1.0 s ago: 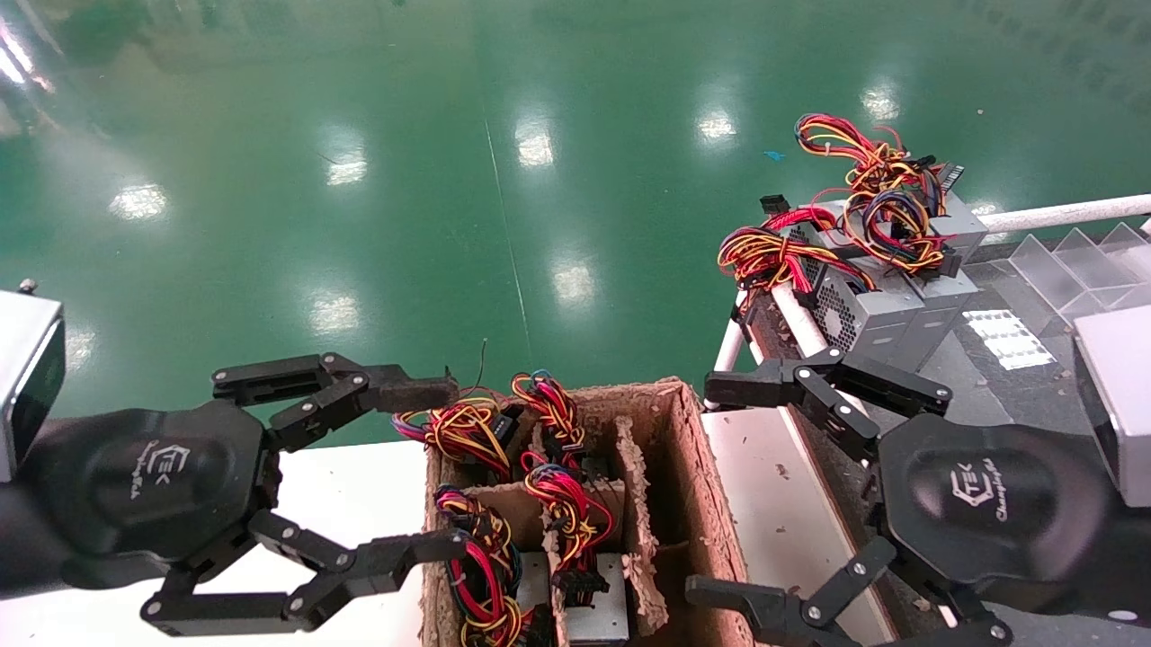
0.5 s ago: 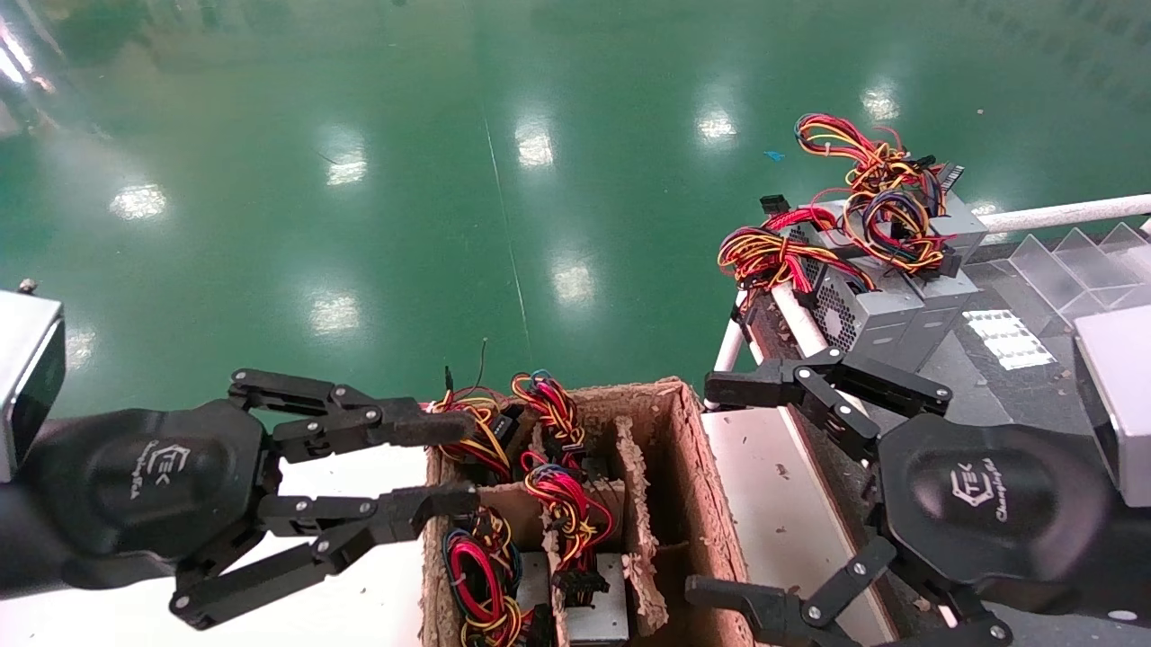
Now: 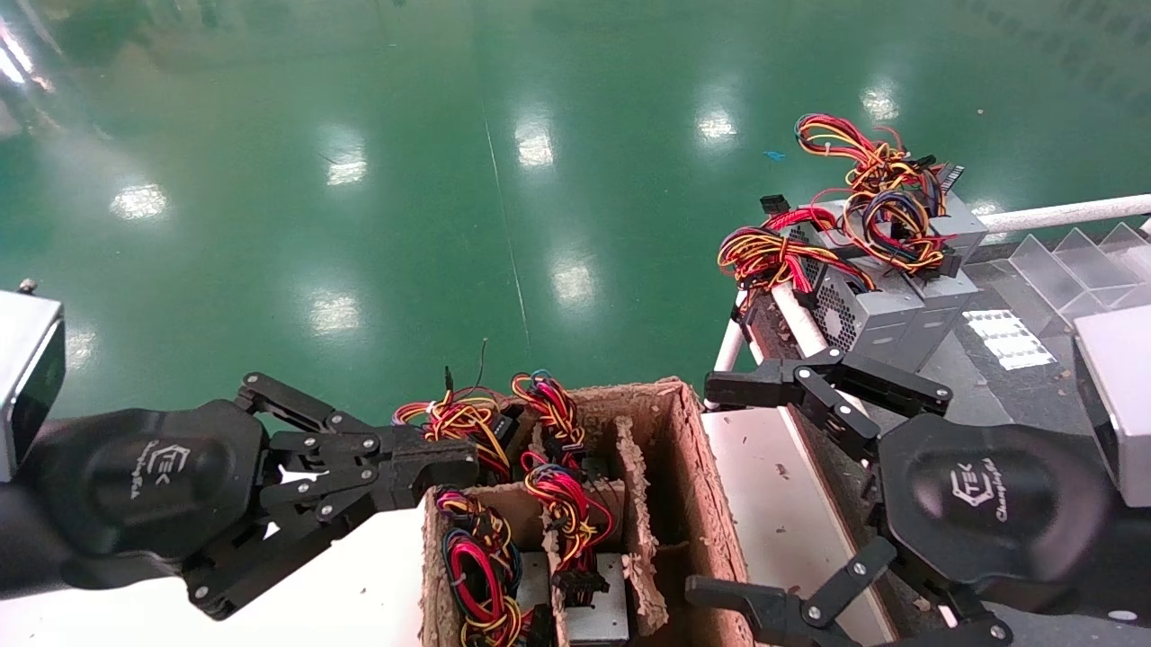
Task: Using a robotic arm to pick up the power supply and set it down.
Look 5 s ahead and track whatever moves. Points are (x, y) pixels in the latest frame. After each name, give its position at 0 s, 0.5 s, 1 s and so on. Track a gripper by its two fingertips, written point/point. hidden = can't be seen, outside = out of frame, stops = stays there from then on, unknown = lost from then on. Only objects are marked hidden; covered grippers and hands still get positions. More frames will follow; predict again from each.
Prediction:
grey power supply with coloured cables: (584, 571) (584, 571) (584, 571) (584, 571) (584, 571) (584, 573) (590, 564) (647, 417) (885, 102) (1119, 208) (1020, 318)
robot's left gripper: (456, 411)/(456, 388) (457, 406)/(457, 394) (454, 427)/(454, 374) (439, 469)/(439, 342) (420, 497)/(424, 323) stops
robot's right gripper: (699, 594)/(705, 436) (693, 578)/(703, 432) (627, 537)/(651, 445) (555, 536)/(583, 460) (534, 553)/(557, 491) (544, 539)/(556, 510) (563, 486)/(567, 476) (680, 238)/(686, 230) outside outside (1138, 157)/(1148, 150)

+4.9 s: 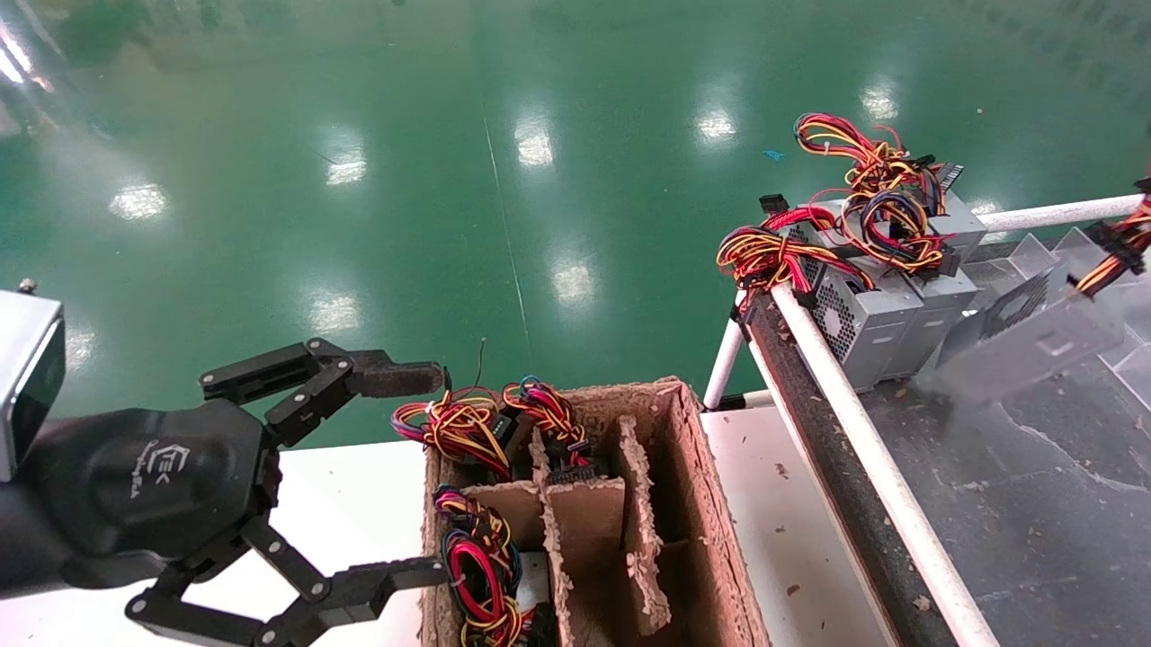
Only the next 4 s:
grey power supply with coloured cables: (1025, 329) (998, 275) (986, 279) (974, 283) (962, 288) stops
robot's right gripper: outside (1046, 154)/(1055, 148) (987, 161)/(995, 154) (977, 171)/(993, 157) (972, 165)/(1013, 130) (909, 196)/(964, 138) (833, 261)/(880, 187) (756, 380)/(786, 283) (701, 583)/(707, 429)

